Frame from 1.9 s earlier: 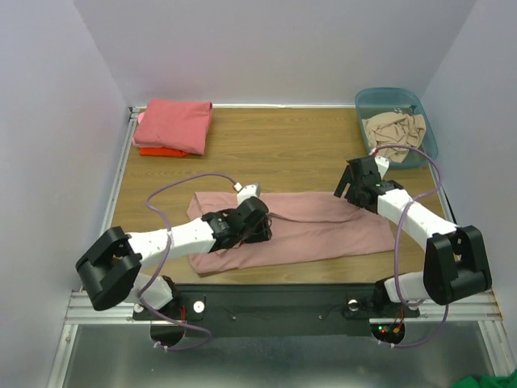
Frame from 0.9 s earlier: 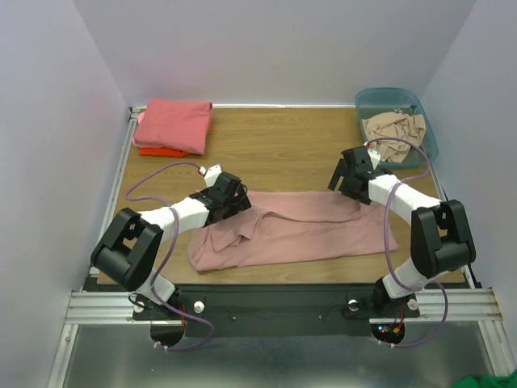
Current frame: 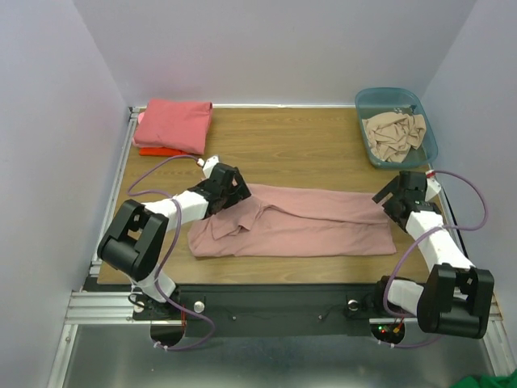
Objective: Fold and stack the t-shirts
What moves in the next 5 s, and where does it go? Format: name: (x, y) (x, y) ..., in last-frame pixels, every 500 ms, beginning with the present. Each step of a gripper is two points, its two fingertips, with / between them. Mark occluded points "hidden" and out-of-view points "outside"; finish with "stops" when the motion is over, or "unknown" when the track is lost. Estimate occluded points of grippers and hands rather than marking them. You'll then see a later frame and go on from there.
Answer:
dusty pink t-shirt with pixel print: (289, 222) (292, 213) (288, 208) (275, 207) (275, 207) (275, 207) (275, 207) (275, 207) (274, 201) (273, 183) (274, 175)
robot's left gripper: (225, 204)/(247, 193) (238, 178)/(260, 170) (269, 139)/(288, 133) (288, 136)/(303, 127) (291, 137)/(306, 128) (276, 190)/(297, 192) (238, 277)/(261, 270) (242, 288)/(243, 288) (253, 272)/(253, 272) (245, 223)/(245, 223) (242, 187)/(242, 187)
robot's right gripper: (379, 201)/(399, 221) (342, 198)/(361, 211) (303, 240)/(320, 249) (267, 268)/(287, 268) (280, 261)/(301, 259) (293, 279)/(316, 279) (298, 288)/(316, 289) (307, 290)/(312, 291) (302, 275)/(303, 275) (296, 213)/(296, 213) (307, 185)/(307, 185)

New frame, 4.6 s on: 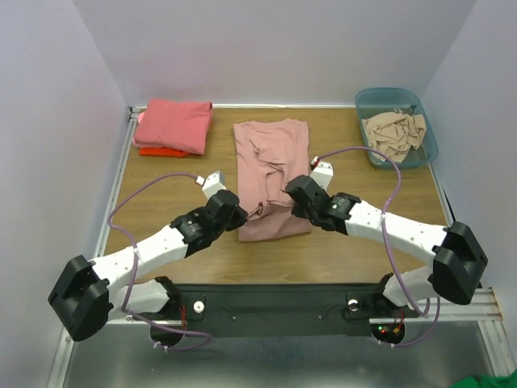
dusty pink t-shirt with pixel print: (273, 179) (274, 174) (273, 171) (273, 171) (273, 171) (271, 165) (271, 165) (271, 165) (271, 165) (277, 193) (279, 194)
robot's left gripper: (245, 212)/(245, 212) (242, 183)/(242, 183) (228, 180)/(251, 171) (230, 222)/(253, 213) (225, 237)/(246, 226) (218, 242)/(240, 230) (221, 234)/(243, 222) (237, 216)/(248, 211) (248, 210)/(248, 210) (261, 244)/(261, 244) (254, 211)/(254, 211)
robot's right gripper: (298, 204)/(299, 204) (306, 180)/(306, 180) (290, 171)/(315, 177) (285, 190)/(310, 193) (262, 181)/(284, 179) (267, 145)/(291, 143) (298, 188)/(322, 192) (307, 203)/(319, 207) (311, 206)/(311, 206) (326, 228)/(326, 228) (332, 192)/(332, 192)

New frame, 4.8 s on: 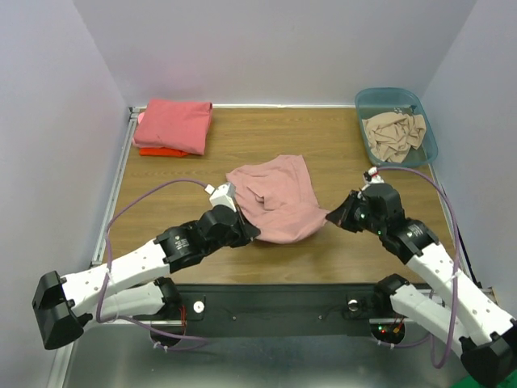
dusty pink t-shirt with pixel print: (278, 199) (279, 188) (277, 187) (274, 183) (278, 183) (279, 183) (265, 168) (214, 131) (198, 123) (189, 117) (183, 119)
robot's left gripper: (258, 229)/(258, 229) (241, 191)/(241, 191) (235, 172)/(235, 172) (222, 174)/(242, 163) (224, 194)/(246, 183) (246, 188)/(251, 186) (240, 152)/(241, 152) (200, 104)/(200, 105) (173, 92)/(173, 92) (169, 83)/(170, 84) (158, 87)/(159, 87)
robot's right gripper: (328, 215)/(328, 215) (326, 172)/(326, 172) (312, 155)/(312, 155) (297, 150)/(317, 155) (313, 176)/(337, 184) (324, 200)/(346, 209) (325, 215)/(348, 222) (327, 217)/(351, 224) (329, 222)/(353, 228) stops

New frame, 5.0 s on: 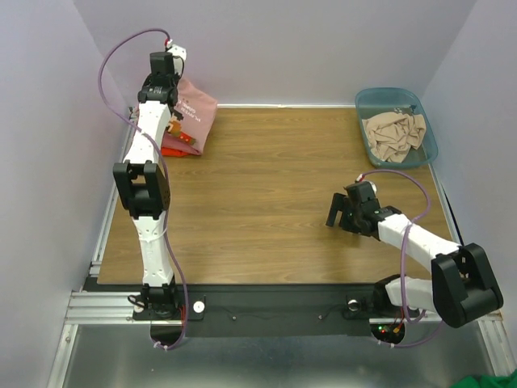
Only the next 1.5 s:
robot's left gripper: (157, 89)/(158, 89) (126, 97)/(153, 99) (182, 117)/(210, 109) (212, 218)/(236, 210)
robot's right gripper: (328, 221)/(353, 228) (327, 218)/(351, 225) (329, 209)/(352, 217) (336, 212)/(358, 222)

